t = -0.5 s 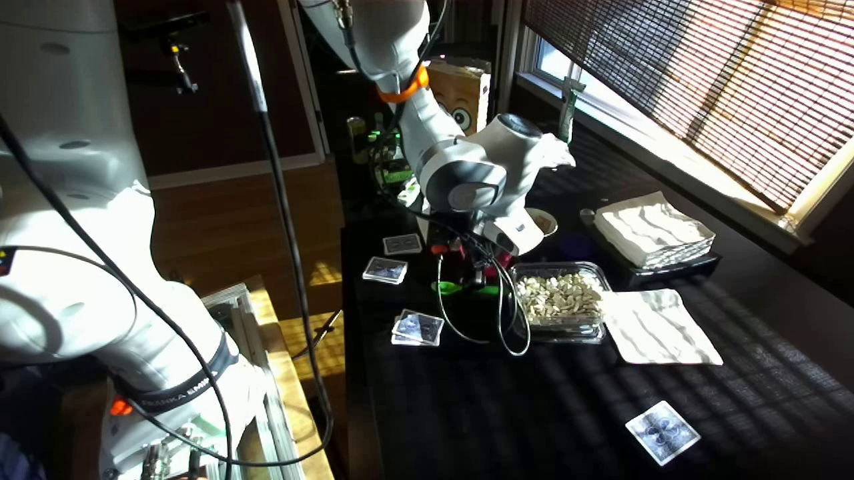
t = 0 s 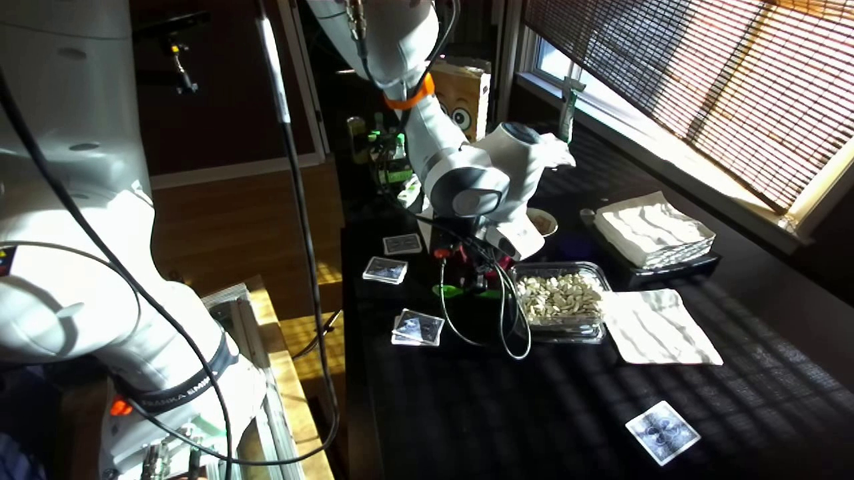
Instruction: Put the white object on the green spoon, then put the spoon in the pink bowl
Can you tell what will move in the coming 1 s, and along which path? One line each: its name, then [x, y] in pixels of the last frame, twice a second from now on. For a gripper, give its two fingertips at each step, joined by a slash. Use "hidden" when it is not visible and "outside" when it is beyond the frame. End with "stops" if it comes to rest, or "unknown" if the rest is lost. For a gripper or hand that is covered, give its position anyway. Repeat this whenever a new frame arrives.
gripper: [468, 297]/[468, 292] [471, 304]/[470, 282] [480, 304]/[479, 272]

